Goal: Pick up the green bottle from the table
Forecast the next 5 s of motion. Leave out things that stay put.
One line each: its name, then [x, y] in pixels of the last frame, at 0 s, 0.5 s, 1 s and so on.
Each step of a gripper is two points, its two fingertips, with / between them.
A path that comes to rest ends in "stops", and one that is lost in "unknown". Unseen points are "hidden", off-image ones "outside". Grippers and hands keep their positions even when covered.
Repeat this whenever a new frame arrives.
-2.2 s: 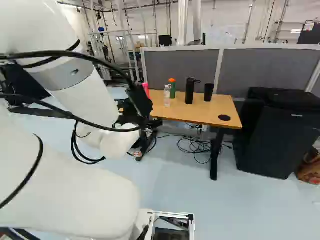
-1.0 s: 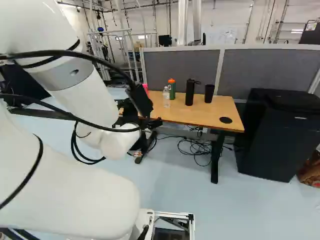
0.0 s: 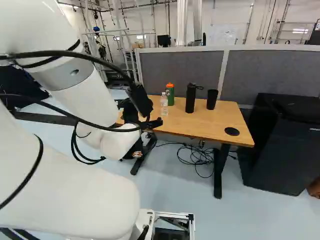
green bottle with orange cap: [170, 94] [169, 97] [167, 101] [166, 104] stops
black two-finger gripper: [141, 119]/[162, 121] [141, 119]/[162, 121] [141, 119]/[162, 121] [141, 118]/[162, 121] [143, 114]/[163, 116] [146, 105]/[166, 107] [150, 98]/[169, 100] [154, 94]/[172, 96] [156, 95]/[175, 97] stops

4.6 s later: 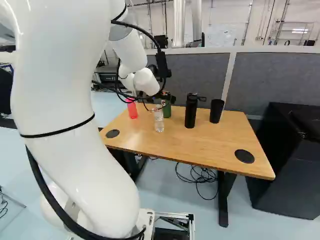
green bottle with orange cap: [166, 104] [166, 104] [166, 104] [166, 104] [169, 104] [169, 100] [169, 97] [169, 94] [168, 89] [168, 85] [167, 81]
black two-finger gripper: [158, 97]/[175, 98] [158, 96]/[175, 98] [160, 95]/[177, 97] [165, 96]/[181, 98] [165, 95]/[175, 97] [164, 93]/[175, 94] [164, 90]/[175, 91] [163, 86]/[175, 88] [163, 82]/[175, 83] [162, 77]/[175, 79] [162, 73]/[175, 75]

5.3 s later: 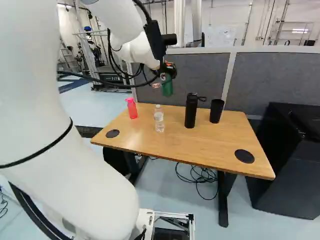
green bottle with orange cap: [167, 79] [167, 79] [167, 79] [167, 79] [167, 79] [167, 79] [166, 80] [164, 85] [160, 94] [156, 102] [152, 112]
black two-finger gripper: [161, 71]/[174, 73] [161, 71]/[174, 73] [161, 71]/[174, 73] [161, 71]/[174, 73] [161, 71]/[174, 73] [161, 71]/[174, 73] [160, 72]/[174, 73] [158, 77]/[172, 78] [154, 86]/[168, 88] [150, 96]/[164, 98] [145, 106]/[160, 108]

